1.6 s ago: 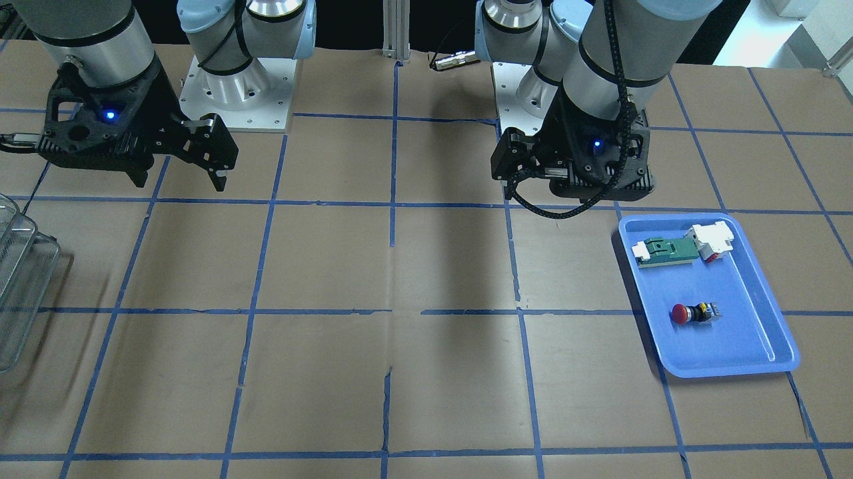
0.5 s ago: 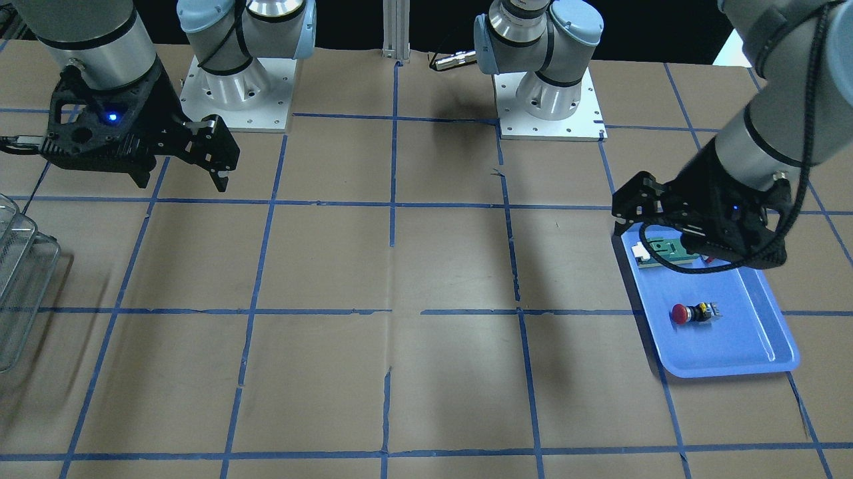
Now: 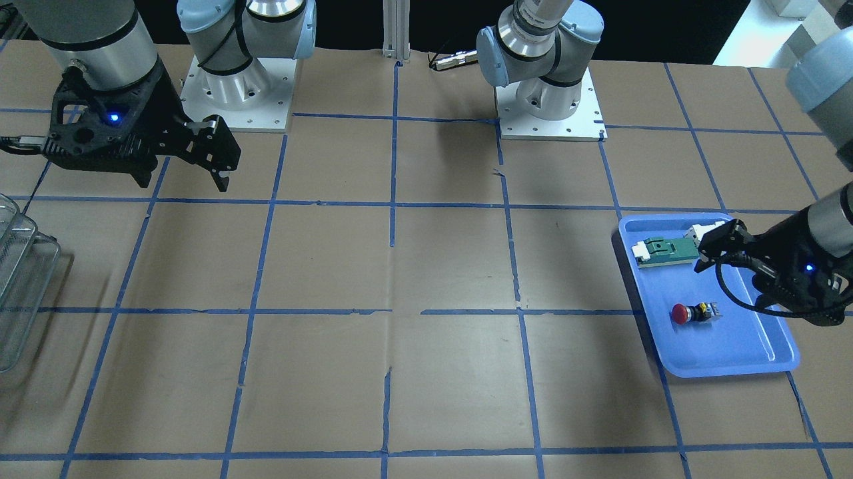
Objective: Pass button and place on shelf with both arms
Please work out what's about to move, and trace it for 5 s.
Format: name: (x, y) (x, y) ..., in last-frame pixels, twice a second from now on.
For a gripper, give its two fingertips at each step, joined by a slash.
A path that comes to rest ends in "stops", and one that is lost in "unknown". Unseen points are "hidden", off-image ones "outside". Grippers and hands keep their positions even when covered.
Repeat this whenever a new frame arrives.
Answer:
red push button: (694, 313) (694, 313) (694, 313) (687, 312) (680, 312) (665, 310) (560, 295) (472, 284) (387, 269) (330, 224) (272, 179)
robot's left gripper: (750, 301)/(695, 268) (735, 326)/(700, 283) (716, 337)/(695, 292) (708, 333)/(691, 292) (701, 319)/(695, 303) (671, 321)/(666, 304) (569, 308)/(566, 289) (468, 301)/(463, 281) (394, 284)/(391, 263) (305, 231)/(308, 210) (260, 185)/(267, 166)
robot's right gripper: (222, 187)/(149, 183) (223, 187)/(149, 183) (223, 187)/(150, 183) (223, 187)/(149, 183) (222, 187)/(149, 183) (223, 195)/(150, 192) (176, 187)/(104, 203) (198, 165)/(136, 211) (212, 144)/(170, 202) (226, 137)/(199, 195) (225, 129)/(199, 185)

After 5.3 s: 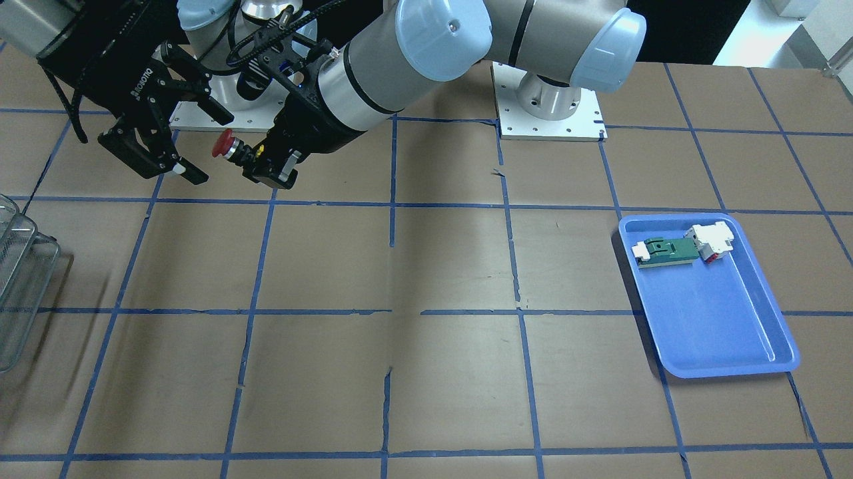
red push button: (236, 150) (235, 142) (234, 134) (233, 126) (234, 120) (237, 120) (240, 120) (241, 120) hidden hidden hidden
robot's left gripper: (250, 175)/(257, 157) (247, 163)/(255, 145) (247, 157)/(255, 139) (247, 155)/(255, 137) (247, 152)/(255, 134) (245, 149)/(253, 129) (246, 162)/(260, 114) (253, 167)/(264, 111) (335, 209)/(315, 151) (457, 249)/(406, 205) (557, 231)/(493, 201)
robot's right gripper: (231, 123)/(206, 178) (240, 114)/(217, 170) (243, 102)/(222, 159) (246, 95)/(225, 149) (250, 107)/(238, 138) (250, 108)/(240, 138) (250, 115)/(242, 140) (239, 139)/(232, 161) (120, 218)/(105, 241) outside outside

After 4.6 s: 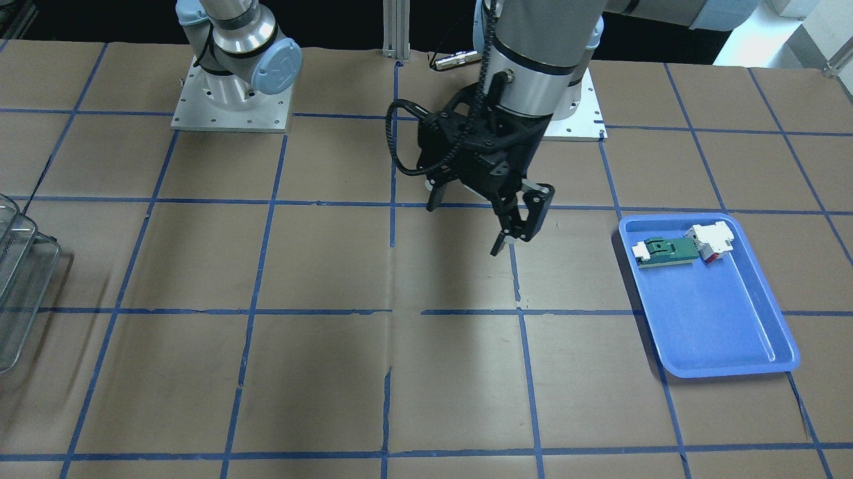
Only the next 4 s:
robot's left gripper: (490, 251)/(433, 211) (563, 217)/(498, 190) (580, 182)/(518, 163) (582, 174)/(520, 162) (585, 185)/(521, 173) (588, 196)/(522, 184) stops
robot's right gripper: outside outside outside outside outside (33, 160)/outside (160, 151)/(87, 184) (203, 176)/(126, 196) (203, 207)/(127, 211)

